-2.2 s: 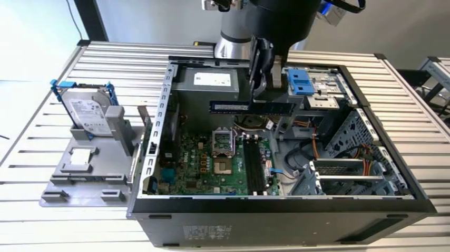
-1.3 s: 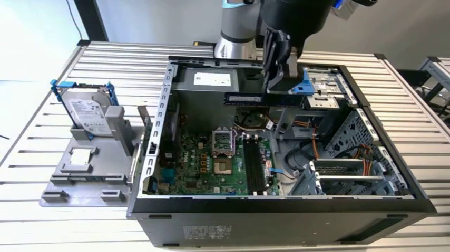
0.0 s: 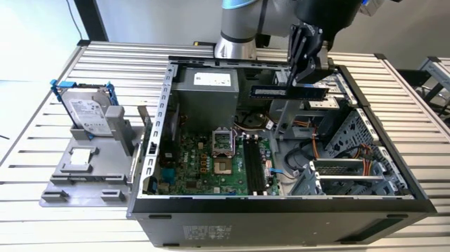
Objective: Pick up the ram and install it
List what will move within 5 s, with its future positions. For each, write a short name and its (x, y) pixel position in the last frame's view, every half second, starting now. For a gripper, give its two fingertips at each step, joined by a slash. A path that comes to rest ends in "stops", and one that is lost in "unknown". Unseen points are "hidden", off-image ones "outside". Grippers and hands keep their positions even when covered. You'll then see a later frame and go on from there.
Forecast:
gripper: (290, 93)/(290, 93) (297, 92)/(297, 92) stops

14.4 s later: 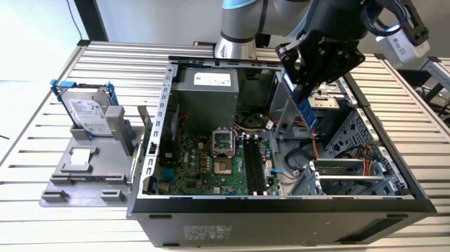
RAM stick: (299, 96) (299, 96) (299, 97) (298, 99) (296, 104) (295, 108) (293, 112) (292, 115) (291, 119) (289, 123) (287, 126)
gripper: (299, 98)/(299, 98) (299, 99)/(299, 99) (299, 100)/(299, 100) (298, 103)/(298, 103) (296, 107)/(296, 107) (295, 111)/(295, 111) (293, 114)/(293, 114) (292, 118)/(292, 118) (290, 121)/(290, 121) (289, 124)/(289, 124) (287, 127)/(287, 127)

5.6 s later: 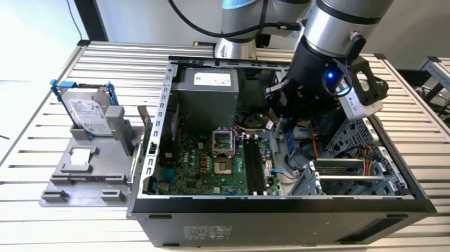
RAM stick: (285, 127) (284, 131) (280, 134) (276, 137) (273, 140) (272, 143) (270, 146) (269, 149) (268, 152) (267, 155) (266, 156)
gripper: (286, 129)/(286, 129) (285, 132)/(285, 132) (281, 135)/(281, 135) (276, 138)/(276, 138) (274, 140)/(274, 140) (273, 143)/(273, 143) (272, 146)/(272, 146) (271, 148)/(271, 148) (270, 151)/(270, 151) (269, 153)/(269, 153) (268, 156)/(268, 156)

